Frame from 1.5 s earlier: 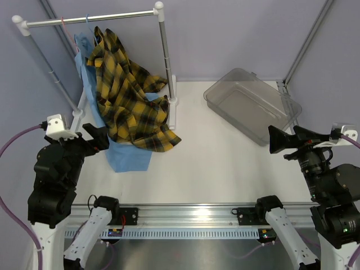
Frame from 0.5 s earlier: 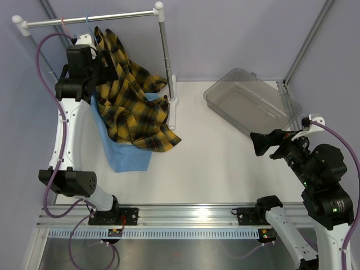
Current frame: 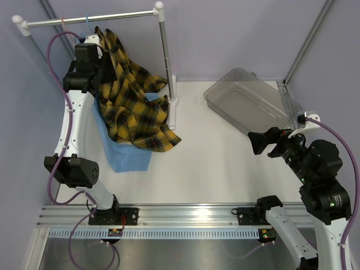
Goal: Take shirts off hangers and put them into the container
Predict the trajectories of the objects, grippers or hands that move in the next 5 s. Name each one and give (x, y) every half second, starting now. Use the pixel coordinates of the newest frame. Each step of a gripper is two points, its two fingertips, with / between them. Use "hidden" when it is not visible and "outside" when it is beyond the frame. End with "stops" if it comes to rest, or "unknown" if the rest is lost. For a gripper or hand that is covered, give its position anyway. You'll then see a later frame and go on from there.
yellow plaid shirt: (130, 101) (132, 105) (133, 109) (134, 112) (146, 114) (156, 126) (165, 142) (172, 152) stops
blue wire hanger: (102, 47) (104, 55) (107, 64) (109, 72) (129, 86) (154, 101) (181, 115) (199, 123) (199, 123) (201, 122) (202, 123)
robot's left gripper: (101, 77)/(113, 74) (108, 73)/(108, 73) (100, 70)/(100, 70) (111, 102)/(112, 102) (121, 113)/(122, 114) (139, 124)/(139, 125) (172, 137)/(173, 137) (184, 136)/(184, 136) (185, 134)/(186, 135) (186, 136)/(186, 136) (184, 134)/(188, 138)
robot's right gripper: (250, 132)/(270, 130) (247, 132)/(267, 130) (246, 133)/(266, 131) (243, 133)/(262, 130) (241, 131)/(260, 127) (240, 131)/(260, 126) (230, 114)/(246, 108) (212, 104)/(224, 96) (202, 101)/(212, 96) (201, 95)/(207, 93) (204, 94)/(204, 94)

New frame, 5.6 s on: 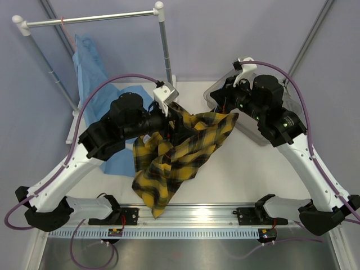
yellow plaid shirt: (175, 151) (175, 151) (175, 151) (178, 150) (181, 149) (184, 149) (185, 157) (186, 159) (186, 158) (185, 157) (183, 155)
blue wire hanger: (207, 122) (207, 121) (207, 121) (204, 120) (200, 120) (197, 122) (198, 137) (194, 140) (191, 135) (182, 131) (168, 127)
robot's left gripper: (182, 116)/(196, 131) (198, 109)/(212, 122) (209, 115)/(211, 117) (193, 117)/(193, 117) (158, 138)/(159, 138) (164, 151)/(164, 151) (152, 141)/(167, 155) (174, 138)/(188, 149) (179, 146)/(185, 150) (175, 147)/(175, 147) (157, 142)/(157, 142)
robot's right gripper: (213, 93)/(213, 93) (213, 93)/(213, 93) (213, 93)/(213, 93) (217, 91)/(217, 91) (220, 86)/(221, 86) (219, 84)/(219, 84) (215, 97)/(215, 97) (201, 104)/(201, 104) (199, 96)/(199, 96) (195, 97)/(200, 95) (194, 108)/(212, 98)

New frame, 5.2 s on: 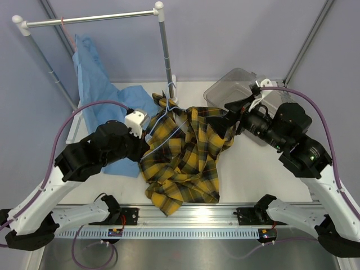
yellow plaid shirt: (182, 155) (181, 157) (181, 155) (179, 158) (177, 159) stops
blue wire hanger: (162, 126) (157, 136) (147, 143) (116, 121) (124, 65) (130, 51) (134, 51) (137, 51) stops
robot's left gripper: (148, 147)/(149, 147) (140, 159)/(140, 159) (132, 166)/(132, 166) (114, 149)/(115, 149) (123, 91)/(123, 91) (127, 65)/(128, 65) (132, 70)/(133, 70) (125, 78)/(140, 78) (96, 86)/(121, 86) (94, 107)/(118, 106) (90, 111)/(115, 109)
robot's right gripper: (206, 117)/(224, 105) (193, 139)/(208, 133) (204, 127)/(204, 127) (199, 133)/(199, 133) (179, 152)/(179, 152) (180, 155)/(180, 155) (181, 156)/(181, 156) (182, 157)/(182, 157) (174, 169)/(174, 169) (159, 187)/(170, 172) (159, 190)/(169, 172)

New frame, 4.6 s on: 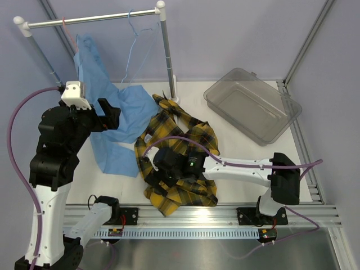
yellow plaid shirt: (175, 160) (176, 160) (178, 159) (179, 159) (183, 130) (212, 88) (259, 65) (267, 50) (273, 49) (260, 66) (259, 54)
robot's right gripper: (158, 190)/(169, 174) (164, 185)/(175, 168) (176, 176)/(189, 162) (178, 177)/(178, 177) (172, 136)/(172, 136) (248, 40)/(248, 40) (292, 10)/(292, 10) outside outside (269, 41)/(269, 41) outside

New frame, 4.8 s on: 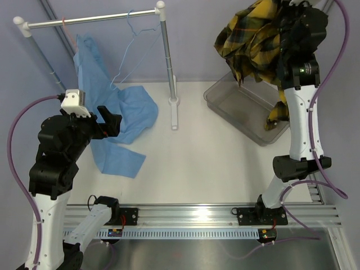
yellow plaid shirt: (259, 49) (260, 65) (260, 81) (259, 94) (254, 98) stops
pink wire hanger: (79, 53) (79, 53) (79, 53) (79, 53) (79, 53) (79, 53) (79, 53) (79, 53) (79, 53) (75, 52) (64, 49)
robot's left gripper: (97, 116)/(121, 115) (97, 116)/(121, 116) (100, 117)/(123, 117) (101, 118)/(124, 118) (103, 120)/(125, 119) (104, 124)/(126, 122) (102, 124)/(124, 122) (79, 93)/(104, 85) (70, 82)/(90, 73) (86, 79)/(86, 79) (75, 75)/(76, 75)
robot's right gripper: outside (265, 31)/(266, 31) (291, 65)/(291, 65) (284, 70)/(284, 70) (259, 92)/(260, 92) (250, 107)/(252, 108) (255, 73)/(272, 80) (254, 98)/(273, 102) (246, 124)/(264, 125) (245, 128)/(262, 128) (242, 128)/(259, 128)

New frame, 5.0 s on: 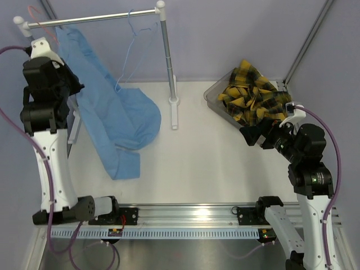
light blue shirt: (110, 108) (130, 135) (144, 142) (157, 143) (165, 144) (167, 144) (170, 144) stops
pink wire hanger: (64, 48) (103, 99) (139, 120) (169, 119) (185, 114) (190, 113) (192, 112) (194, 111) hidden hidden hidden
robot's left gripper: (76, 78)/(76, 78) (109, 133)/(109, 133) (134, 149)/(135, 150) (155, 139)/(155, 139) (171, 135)/(171, 135) (173, 134)/(173, 134) (168, 119)/(179, 128) (171, 110)/(183, 118) (180, 109)/(187, 114) (185, 111)/(185, 112) (179, 115)/(179, 115)
robot's right gripper: (241, 128)/(258, 128) (236, 127)/(253, 126) (228, 119)/(245, 117) (202, 118)/(216, 106) (184, 100)/(197, 90) (184, 94)/(187, 93) (191, 91)/(191, 91) (192, 89)/(192, 89) (190, 90)/(190, 90) stops

